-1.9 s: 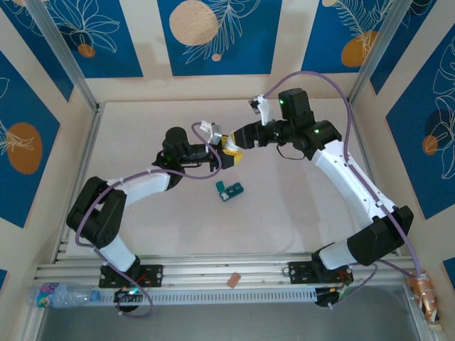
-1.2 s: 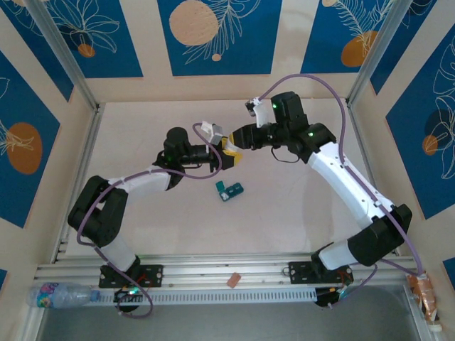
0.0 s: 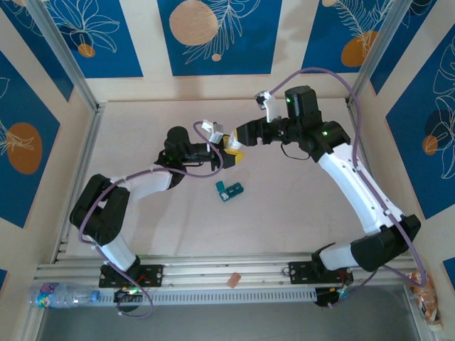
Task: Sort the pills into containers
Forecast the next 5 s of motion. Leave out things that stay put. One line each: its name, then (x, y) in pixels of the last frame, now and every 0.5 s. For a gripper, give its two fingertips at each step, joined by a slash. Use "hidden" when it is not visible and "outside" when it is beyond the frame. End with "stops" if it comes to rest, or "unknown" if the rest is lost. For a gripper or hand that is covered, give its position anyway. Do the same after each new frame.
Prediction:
white pill bottle: (232, 143) (233, 146) (233, 147) (233, 146) (234, 146) (235, 148) (235, 148) (235, 149) (246, 153) (259, 158) (272, 164)
robot's left gripper: (241, 145)/(243, 154) (243, 148)/(243, 156) (243, 148)/(243, 156) (238, 148)/(242, 156) (241, 146)/(244, 155) (245, 148)/(246, 157) (245, 148)/(246, 156) (245, 150)/(246, 158) (242, 145)/(246, 162) (231, 152)/(239, 170) (211, 152)/(226, 168)
robot's right gripper: (236, 132)/(250, 126) (233, 139)/(244, 133) (233, 139)/(240, 137) (233, 142)/(243, 142) (249, 128)/(266, 126) (234, 138)/(247, 134) (233, 140)/(243, 136) (233, 140)/(241, 139) (237, 143)/(246, 143) (259, 145)/(268, 145) (274, 153)/(283, 154)

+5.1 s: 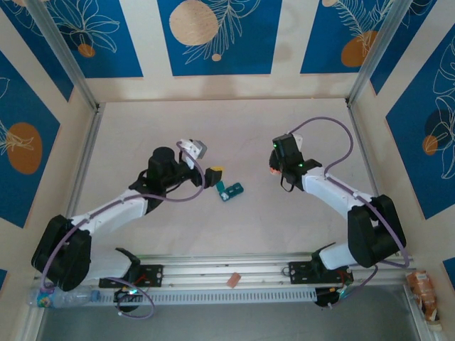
robot's left gripper: (205, 151)/(222, 167) (190, 151)/(212, 163) (183, 147)/(207, 156) (185, 151)/(208, 160) (187, 152)/(209, 157) (200, 157)/(200, 157) (209, 162)/(209, 162) (214, 173)/(215, 174) (221, 179)/(222, 179) (224, 190)/(224, 190) (226, 199)/(226, 199)
robot's right gripper: (277, 156)/(286, 158) (280, 162)/(288, 165) (273, 163)/(288, 169) (262, 156)/(278, 160) (233, 178)/(248, 178) (235, 186)/(249, 185) stops

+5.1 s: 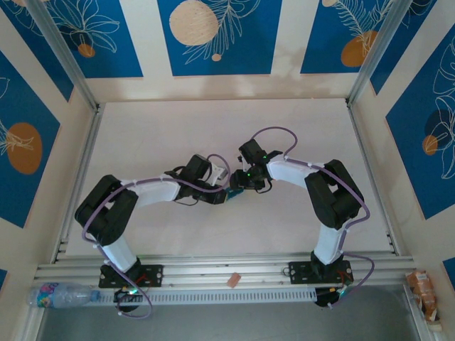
robot's left gripper: (226, 199)/(226, 199) (225, 197)/(225, 197) (226, 196)/(226, 196) (227, 196)/(227, 196) (226, 196)/(226, 196) (225, 197)/(225, 197) (227, 195)/(228, 196) (219, 177)/(223, 179) (181, 159)/(204, 170) (142, 163)/(170, 170) (131, 160)/(159, 164)
robot's right gripper: (235, 187)/(247, 186) (234, 186)/(246, 186) (234, 186)/(246, 186) (234, 186)/(246, 186) (234, 186)/(246, 186) (234, 186)/(246, 186) (234, 186)/(246, 186) (236, 183)/(249, 183) (239, 153)/(254, 154) (281, 143)/(305, 151) (304, 152)/(328, 162)

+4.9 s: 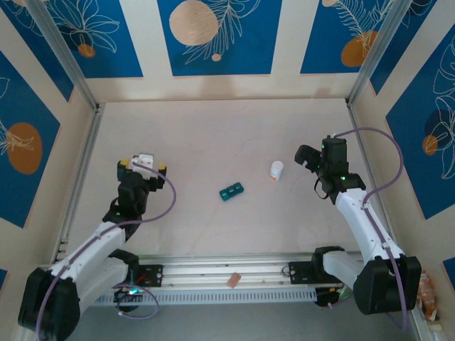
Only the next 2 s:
robot's left gripper: (129, 161)/(157, 164) (137, 164)/(163, 168) (139, 163)/(164, 167) stops
robot's right gripper: (303, 152)/(327, 163) (304, 160)/(328, 167) (292, 163)/(314, 165) (289, 158)/(311, 158) (288, 158)/(311, 158)

